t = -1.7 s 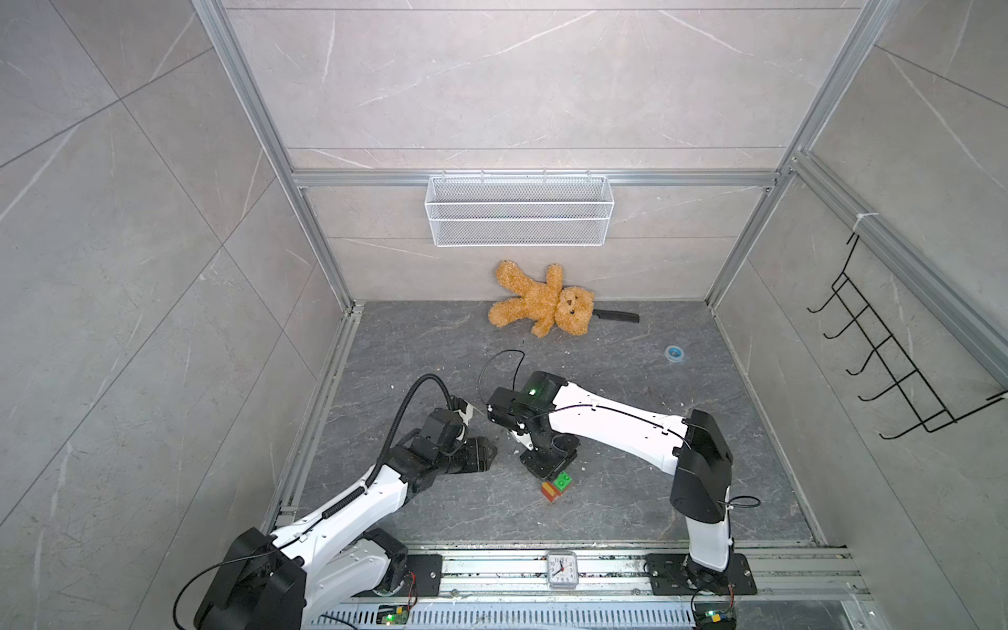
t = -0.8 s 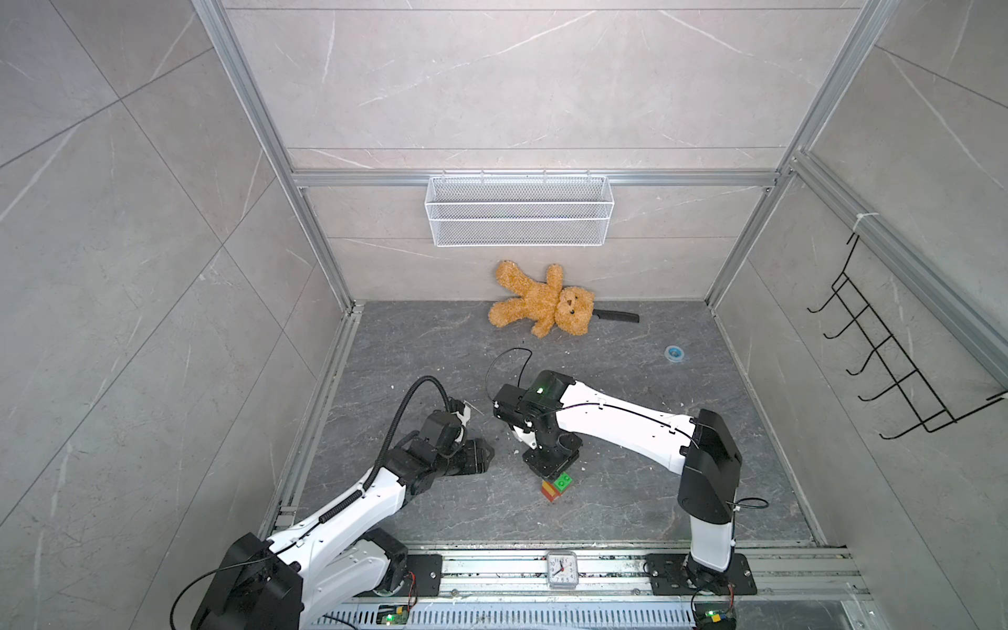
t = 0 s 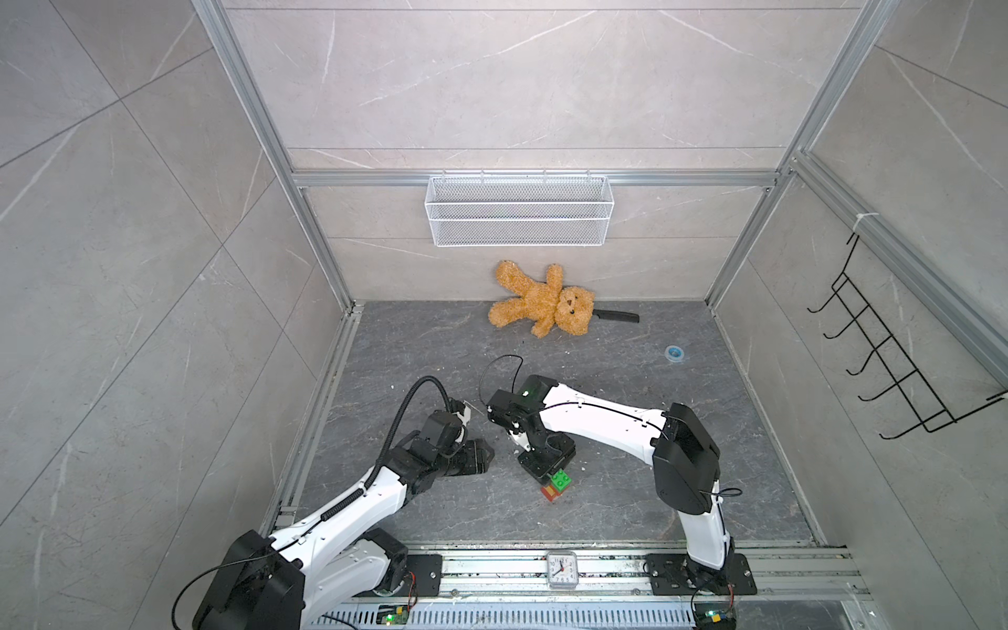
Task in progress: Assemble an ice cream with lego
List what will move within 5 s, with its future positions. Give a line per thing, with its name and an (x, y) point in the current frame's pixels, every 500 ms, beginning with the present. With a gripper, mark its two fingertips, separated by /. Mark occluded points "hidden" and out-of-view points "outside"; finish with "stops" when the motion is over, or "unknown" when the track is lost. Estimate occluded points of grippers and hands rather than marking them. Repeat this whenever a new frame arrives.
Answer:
robot's left gripper: (471, 456)/(493, 453) (471, 453)/(494, 451) (489, 448)/(516, 448) (503, 455)/(527, 456) (505, 459)/(528, 459) (503, 456)/(527, 456) (501, 457)/(526, 457) (496, 458)/(521, 458) (496, 458)/(521, 459) (489, 459)/(515, 460) (485, 459)/(512, 460)
robot's right gripper: (545, 484)/(562, 467) (537, 467)/(564, 444) (560, 463)/(579, 453) (553, 471)/(565, 465) (554, 475)/(565, 468) (554, 475)/(562, 471) (555, 474)/(565, 468) (558, 467)/(571, 458) (560, 457)/(577, 449) (605, 442)/(629, 446) (596, 425)/(622, 431)

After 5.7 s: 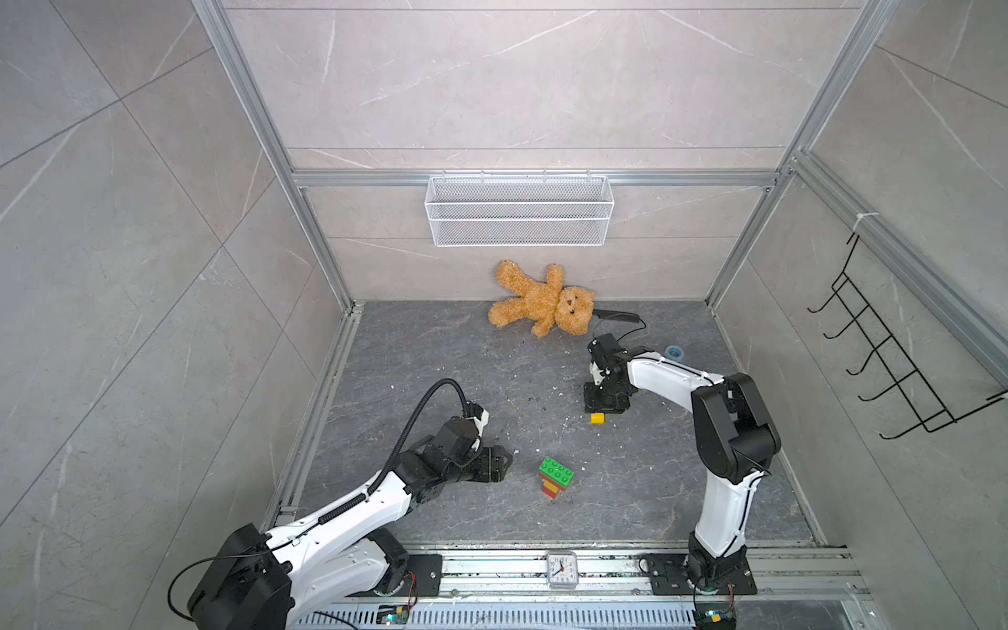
rounded yellow lego brick: (597, 414) (581, 414) (564, 414) (560, 453) (556, 462) stops
robot's right gripper: (587, 411)/(603, 411) (593, 413)/(605, 412) (566, 413)/(577, 406) (559, 457)/(567, 446) (555, 467)/(562, 454) stops

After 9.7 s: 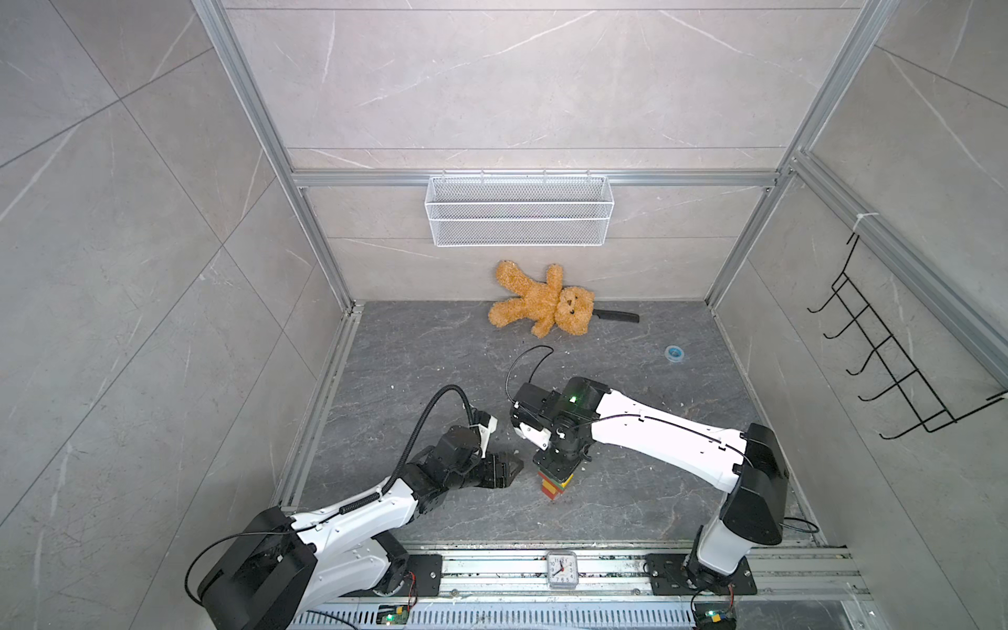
red, yellow and green lego stack: (554, 477) (554, 477) (554, 479) (554, 480) (552, 469) (548, 450) stops
rounded yellow lego brick: (558, 471) (558, 471) (558, 472) (558, 474) (562, 462) (569, 443) stops
robot's left gripper: (501, 464)/(523, 465) (503, 462)/(525, 463) (496, 463)/(519, 464) (495, 464)/(518, 465) (494, 466)/(517, 467) (483, 449)/(507, 448) (490, 456)/(513, 454) (496, 457)/(519, 454) (502, 454)/(524, 452) (502, 455)/(524, 453) (433, 410)/(473, 404)
robot's right gripper: (553, 477)/(562, 465) (552, 478)/(561, 467) (551, 488)/(564, 472) (547, 485)/(560, 470) (554, 477)/(565, 467) (553, 447)/(562, 444) (544, 449)/(551, 449) (546, 449)/(556, 450) (548, 448)/(561, 451) (552, 439)/(572, 443) (609, 397)/(641, 403)

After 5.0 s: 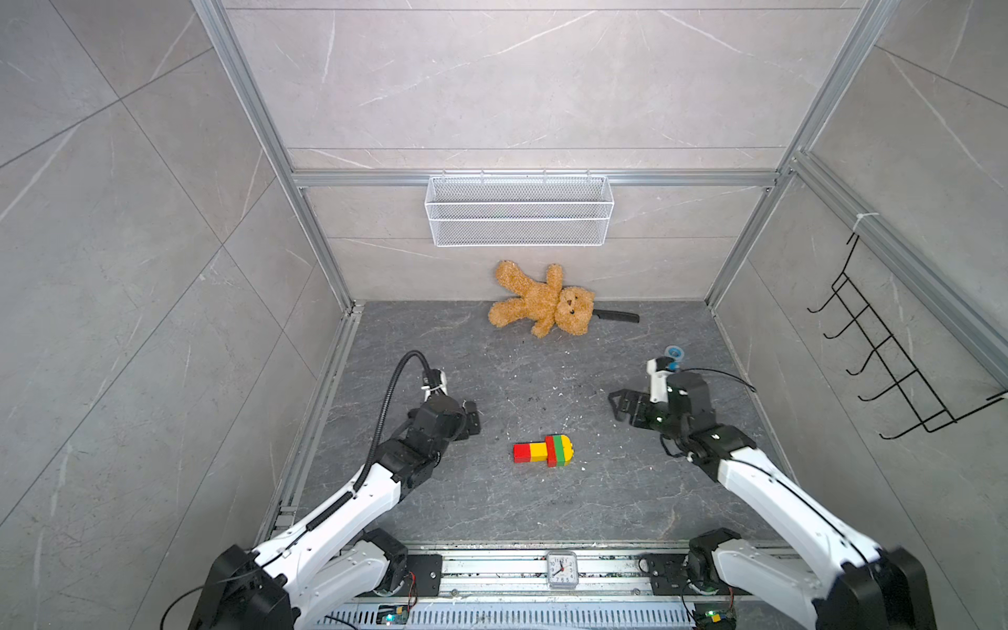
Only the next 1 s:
robot's left gripper: (433, 410)/(473, 404) (371, 407)/(412, 399) (366, 404)/(405, 395)
robot's right gripper: (609, 397)/(641, 403) (654, 396)/(694, 407) (645, 385)/(685, 391)

